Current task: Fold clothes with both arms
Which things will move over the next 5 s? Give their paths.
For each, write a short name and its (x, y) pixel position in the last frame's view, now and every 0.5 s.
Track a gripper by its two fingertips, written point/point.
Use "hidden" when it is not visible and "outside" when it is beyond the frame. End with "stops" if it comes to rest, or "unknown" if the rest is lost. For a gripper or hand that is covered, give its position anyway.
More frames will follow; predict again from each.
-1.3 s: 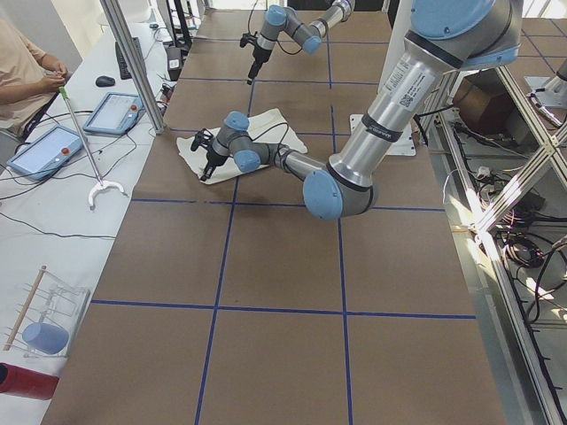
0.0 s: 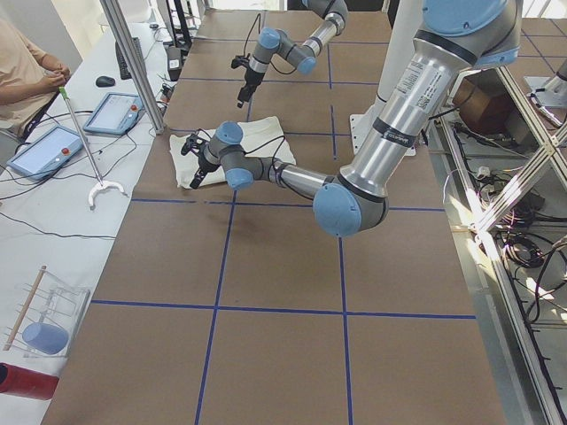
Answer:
cream cloth garment: (232, 153) (232, 153) (232, 153) (232, 153) (238, 148) (245, 142) (251, 136) (255, 134) stops
robot's left gripper: (192, 186)/(202, 170) (195, 187)/(205, 171) (195, 188)/(205, 172) (196, 189)/(206, 173) (196, 189)/(206, 173) (196, 188)/(206, 172) (196, 187)/(206, 170) (196, 184)/(206, 168) (205, 185)/(215, 168) (207, 187)/(217, 170) (208, 189)/(218, 172)
robot's right gripper: (239, 107)/(246, 101) (240, 121)/(246, 115) (245, 125)/(250, 120) (246, 126)/(250, 121) (248, 124)/(248, 124) (250, 121)/(250, 121) (273, 111)/(273, 111) (284, 107)/(284, 106) (292, 112)/(290, 102) (305, 119)/(300, 108) (303, 118)/(300, 114)

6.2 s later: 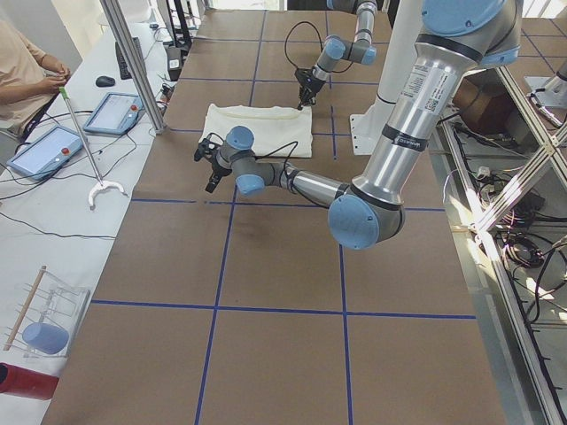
robot's left gripper: (208, 190)/(218, 172) (208, 190)/(218, 172) (209, 187)/(218, 169) (238, 164)/(243, 144) (288, 145)/(286, 125) (310, 146)/(306, 133) (313, 149)/(308, 137) (313, 149)/(308, 137) (315, 149)/(310, 137) (317, 149)/(312, 136) (316, 145)/(313, 139)
robot's right gripper: (299, 110)/(299, 110) (302, 103)/(302, 102) (301, 103)/(299, 96) (292, 88)/(294, 83) (289, 78)/(294, 77) stops

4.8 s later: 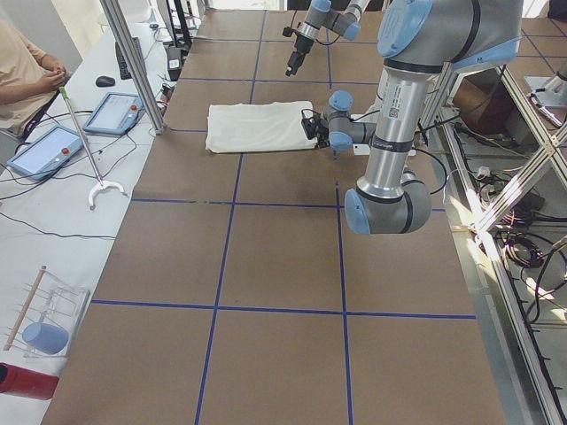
cream cloth garment: (261, 127) (261, 127) (261, 127) (261, 127) (261, 127) (261, 127) (261, 127) (261, 127) (261, 127) (265, 126) (278, 124)
robot's left gripper: (317, 147)/(312, 136) (314, 141)/(314, 141) (312, 139)/(312, 138) (312, 138)/(311, 138) (312, 137)/(311, 137) (312, 137)/(312, 137) (312, 137)/(312, 137) (312, 137)/(312, 137) (312, 137)/(312, 137) (313, 130)/(313, 129) (325, 105)/(325, 105)
robot's right gripper: (287, 76)/(293, 75) (287, 77)/(293, 76) (288, 86)/(297, 84) (301, 102)/(310, 98) (302, 109)/(312, 105) (301, 112)/(311, 107) (301, 114)/(310, 109) (299, 116)/(308, 112) (302, 115)/(303, 114) (302, 111)/(303, 111) (323, 91)/(323, 91)

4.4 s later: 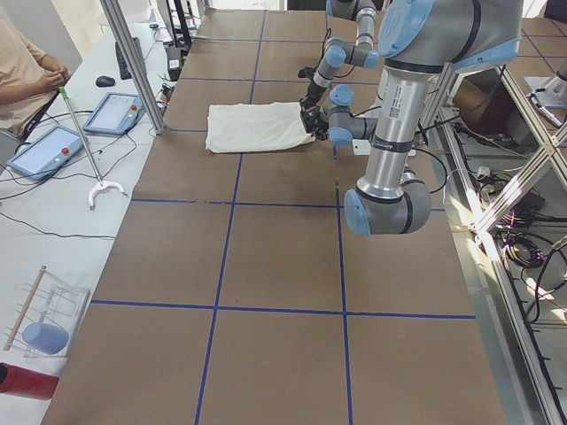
cream cloth garment: (260, 127) (274, 125) (288, 123) (284, 126) (281, 128) (279, 129) stops
robot's left gripper: (312, 135)/(312, 134) (321, 111)/(320, 111) (329, 104)/(328, 103) (308, 111)/(308, 111) (283, 114)/(283, 114) (266, 121)/(266, 121) (263, 128)/(263, 128) (262, 134)/(262, 126) (263, 136)/(266, 119) stops
robot's right gripper: (302, 114)/(302, 113) (315, 98)/(315, 98) (331, 85)/(331, 85) (307, 90)/(307, 90) (284, 95)/(284, 95) (273, 102)/(274, 102) (267, 111)/(267, 111) (263, 111)/(267, 109) (270, 112)/(276, 104) (276, 121)/(279, 109) (256, 111)/(260, 98)

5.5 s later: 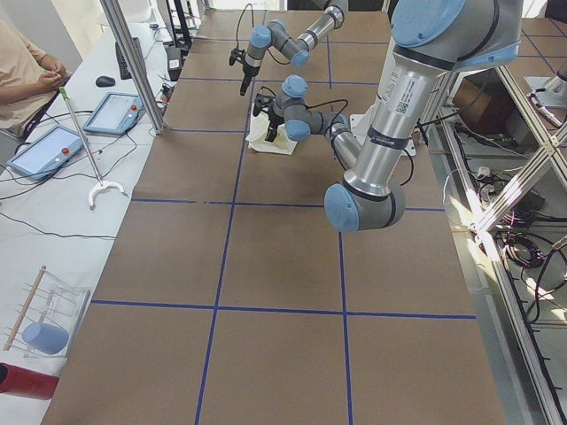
robot's left gripper: (267, 139)/(270, 121) (276, 140)/(286, 123) (283, 139)/(293, 123) (293, 136)/(304, 120) (307, 135)/(319, 119) (310, 141)/(322, 124) (302, 127)/(305, 106) (302, 130)/(302, 110) (301, 141)/(301, 122) (301, 140)/(301, 120) (287, 139)/(290, 118)

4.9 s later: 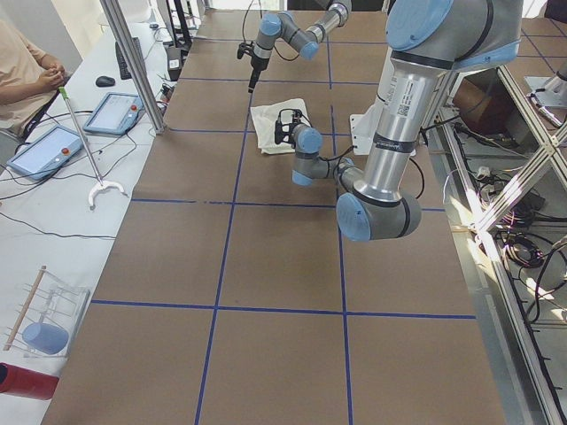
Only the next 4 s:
cream cloth garment: (282, 127) (282, 127) (282, 127) (280, 126) (270, 121) (266, 119) stops
robot's left gripper: (292, 137)/(293, 116) (272, 153)/(277, 131) (269, 157)/(275, 135) (269, 158)/(275, 136) (269, 158)/(275, 136) (269, 158)/(275, 136) (263, 163)/(268, 141) (237, 181)/(247, 160) (224, 209)/(241, 191)
robot's right gripper: (251, 93)/(255, 82) (272, 108)/(273, 97) (281, 121)/(280, 109) (276, 133)/(275, 119) (253, 124)/(255, 110) (240, 115)/(242, 102) (233, 99)/(237, 88) (242, 65)/(244, 54) (257, 34)/(255, 24)

